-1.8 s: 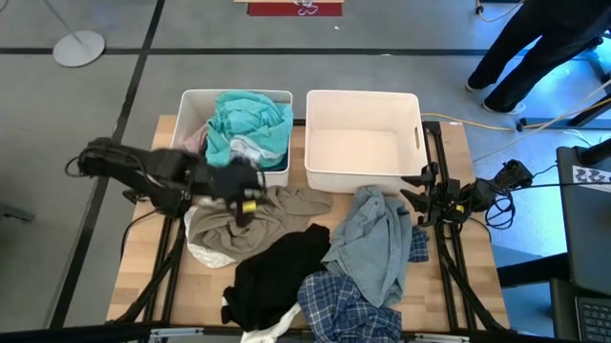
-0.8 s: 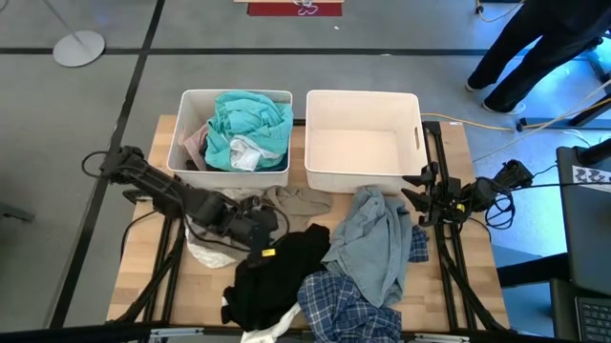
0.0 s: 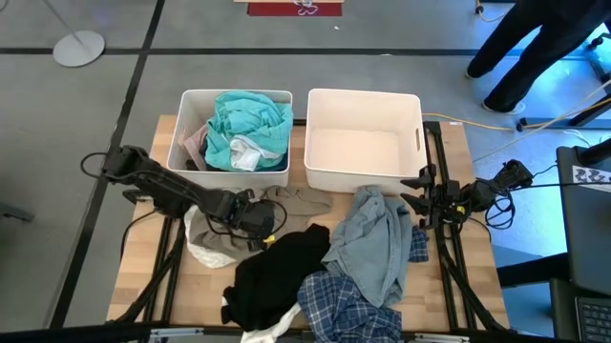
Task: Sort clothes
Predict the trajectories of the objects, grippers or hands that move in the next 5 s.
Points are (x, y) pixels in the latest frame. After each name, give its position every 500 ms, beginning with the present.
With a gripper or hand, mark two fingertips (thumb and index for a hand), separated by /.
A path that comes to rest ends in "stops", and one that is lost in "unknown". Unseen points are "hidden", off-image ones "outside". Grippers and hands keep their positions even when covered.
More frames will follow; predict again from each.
beige garment: (256, 220) (259, 218) (262, 206) (266, 193) (269, 181) (260, 162) (250, 143) (242, 128) stops
robot's left gripper: (262, 217)/(265, 225) (261, 224)/(262, 229) (268, 218)/(268, 218) (283, 200)/(283, 200) (251, 128)/(251, 128) (181, 44)/(181, 44) (199, 46)/(199, 46) (241, 96)/(241, 97) (244, 127)/(244, 127) (247, 132)/(247, 132) (243, 123)/(251, 128)

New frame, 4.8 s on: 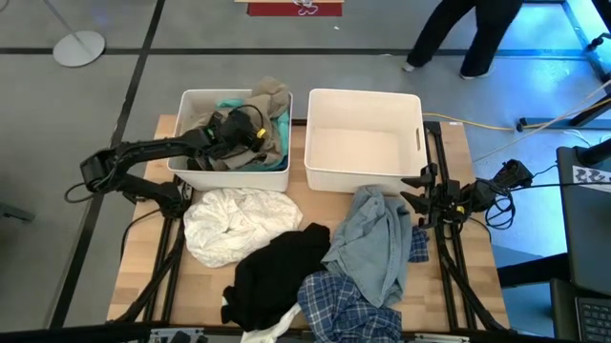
large black garment: (275, 273) (275, 273) (275, 273) (275, 273) (275, 273) (275, 273) (277, 269) (282, 261) (282, 258) (282, 254) (282, 250)
small black garment with tag: (241, 307) (241, 307) (241, 307) (241, 307) (241, 307) (241, 307) (242, 302) (244, 294) (245, 287) (246, 280) (248, 272)
small white garment: (265, 322) (265, 322) (265, 322) (265, 322) (265, 322) (265, 322) (265, 320) (264, 317) (261, 310) (258, 303) (259, 294)
human hand: outside outside outside outside outside outside outside (517, 5)/(523, 6) (520, 18)/(526, 20) (523, 30)/(528, 34) (524, 33)/(530, 37)
robot's left gripper: (244, 127)/(249, 130) (241, 117)/(251, 123) (244, 124)/(252, 133) (260, 195)/(264, 207) (249, 225)/(255, 237) (259, 258)/(262, 271) (263, 269)/(265, 282) (266, 254)/(269, 266) (266, 257)/(268, 266) (263, 258)/(263, 258) (271, 242)/(271, 243)

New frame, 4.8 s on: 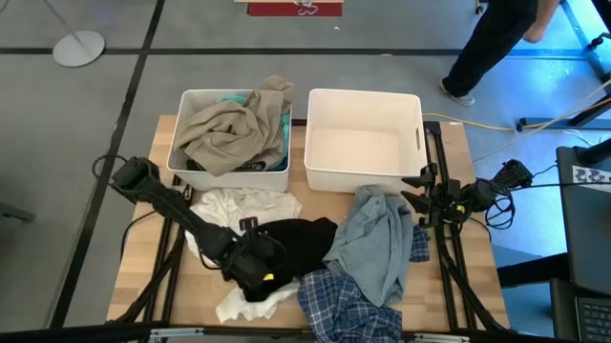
large black garment: (283, 252) (282, 246) (281, 239) (283, 232) (287, 225) (289, 222) (289, 215) (288, 213) (286, 212) (285, 219) (283, 226)
small black garment with tag: (246, 275) (250, 267) (254, 258) (258, 248) (263, 236) (264, 232) (264, 222) (265, 220) (265, 218) (266, 229) (266, 241)
small white garment: (256, 298) (262, 287) (269, 276) (275, 267) (280, 260) (282, 253) (282, 244) (282, 243) (283, 243) (287, 246) (292, 250)
human hand: (524, 38)/(530, 42) (524, 26)/(531, 29) (525, 14)/(531, 17) (526, 7)/(532, 10) (527, 8)/(534, 10) (525, 7)/(532, 10) (508, 8)/(514, 11) (515, 12)/(518, 17) (522, 16)/(523, 23) outside outside
robot's left gripper: (268, 247)/(268, 247) (271, 234)/(271, 235) (264, 221)/(264, 223) (266, 210)/(266, 211) (274, 206)/(274, 207) (275, 195)/(276, 197) (272, 181)/(272, 182) (271, 180)/(272, 181) (272, 181)/(272, 182) (273, 182)/(274, 183) (261, 160)/(262, 162)
robot's right gripper: (401, 191)/(401, 180) (401, 191)/(401, 180) (401, 191)/(402, 179) (405, 200)/(403, 188) (394, 212)/(392, 199) (368, 240)/(364, 222) (338, 275)/(330, 255) (296, 260)/(297, 239) (286, 221)/(293, 204) (291, 222)/(291, 221) (304, 251)/(304, 250)

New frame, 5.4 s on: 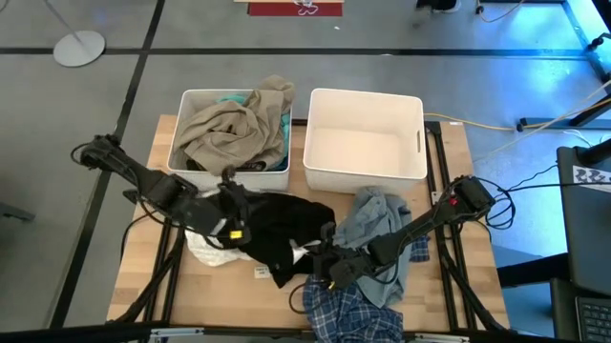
small black garment with tag: (266, 250) (267, 251) (270, 254) (272, 254) (272, 254) (271, 238) (265, 173) (248, 120) (247, 136) (249, 144) (250, 141)
small white garment: (296, 252) (296, 252) (296, 254) (296, 254) (295, 254) (287, 260) stops
robot's left gripper: (268, 196)/(269, 200) (274, 238)/(276, 251) (285, 252)/(286, 265) (285, 258)/(285, 262) (284, 255)/(284, 256) (282, 237)/(282, 238) (257, 162)/(257, 162) (234, 84)/(234, 84) (249, 134)/(249, 134) (253, 147)/(253, 147) (254, 140)/(257, 143)

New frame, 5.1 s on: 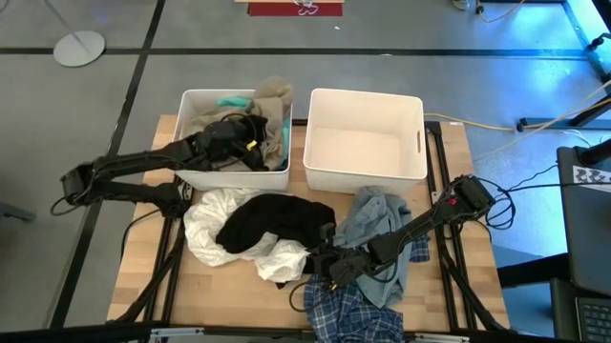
small white garment: (283, 260) (283, 260) (283, 260) (282, 260) (282, 262) (279, 261) (279, 259) (291, 251) (323, 186) (344, 131) (349, 140)
robot's left gripper: (255, 137)/(259, 141) (251, 111)/(258, 117) (267, 160)/(269, 170) (263, 235)/(262, 246) (256, 255)/(256, 265) (257, 245)/(258, 254) (257, 241)/(259, 250) stops
robot's right gripper: (306, 252)/(306, 252) (307, 252)/(307, 251) (307, 252)/(307, 251) (306, 252)/(306, 251) (306, 260)/(305, 254) (294, 279)/(291, 260) (292, 256)/(292, 250) (301, 240)/(301, 239) (348, 161)/(348, 161) (363, 116)/(364, 115) (356, 118)/(364, 111)

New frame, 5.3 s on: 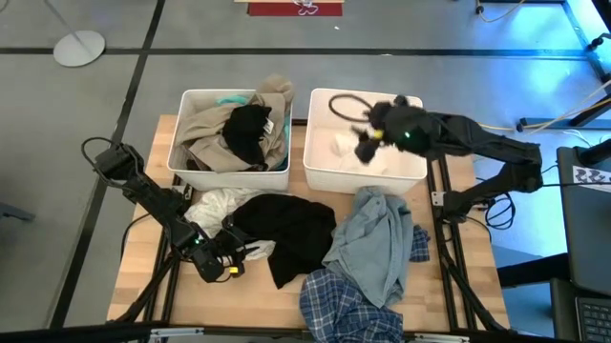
human hand: outside outside outside outside outside outside outside outside (527, 17)/(533, 21) (563, 27)/(568, 31) (587, 34)/(592, 38)
robot's left gripper: (257, 238)/(260, 247) (257, 238)/(260, 247) (257, 238)/(260, 246) (258, 238)/(260, 247) (258, 238)/(260, 247) (258, 241)/(260, 250) (264, 242)/(265, 252) (270, 232)/(271, 248) (276, 225)/(278, 242) (274, 218)/(277, 234) (272, 224)/(274, 240)
robot's right gripper: (350, 129)/(362, 116) (310, 232)/(312, 213) (284, 237)/(285, 220) (285, 233)/(285, 221) (285, 236)/(285, 221) (286, 224)/(287, 217) (283, 216)/(283, 215) (277, 223)/(277, 222) (275, 226)/(275, 225) (274, 226)/(274, 225) (267, 225)/(267, 224)

